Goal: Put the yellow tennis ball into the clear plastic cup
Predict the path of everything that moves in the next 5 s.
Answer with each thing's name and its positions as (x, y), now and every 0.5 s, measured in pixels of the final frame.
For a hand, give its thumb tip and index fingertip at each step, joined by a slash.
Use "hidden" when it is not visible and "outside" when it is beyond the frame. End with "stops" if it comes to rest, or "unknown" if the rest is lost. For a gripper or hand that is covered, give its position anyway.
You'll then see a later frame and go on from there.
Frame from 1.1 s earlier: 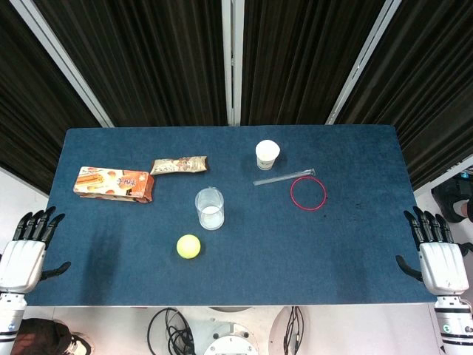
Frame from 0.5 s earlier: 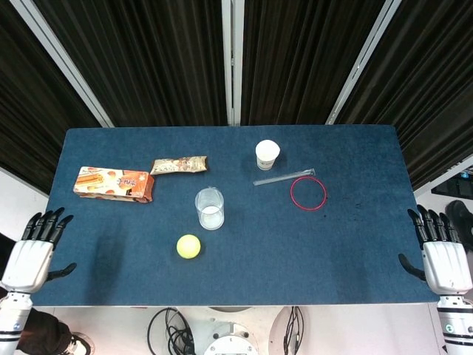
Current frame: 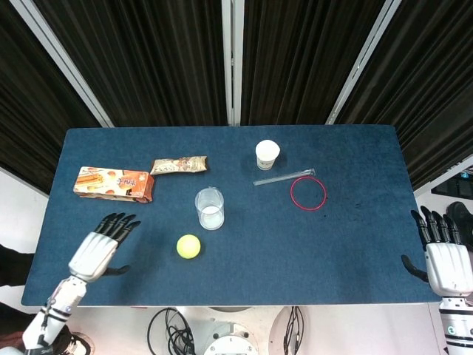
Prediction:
yellow tennis ball: (188, 246) (188, 246) (188, 248) (187, 247) (176, 225) (169, 198) (200, 197) (209, 201) (211, 213) stops
left robot hand: (129, 268)/(140, 222) (169, 269)/(186, 230) (181, 268)/(198, 236) (184, 261)/(198, 236) (175, 239)/(185, 212) (171, 214)/(178, 184) (202, 212)/(210, 183) (209, 213)/(218, 184) (193, 214)/(202, 180) (136, 224)/(137, 187) (95, 251)/(92, 202)
right robot hand: (403, 256)/(412, 211) (411, 257)/(422, 212) (414, 258)/(425, 213) (415, 258)/(427, 214) (415, 256)/(428, 212) (416, 254)/(430, 209) (419, 253)/(434, 208) (422, 251)/(438, 206) (418, 249)/(433, 204) (399, 244)/(406, 199) (395, 248)/(399, 204)

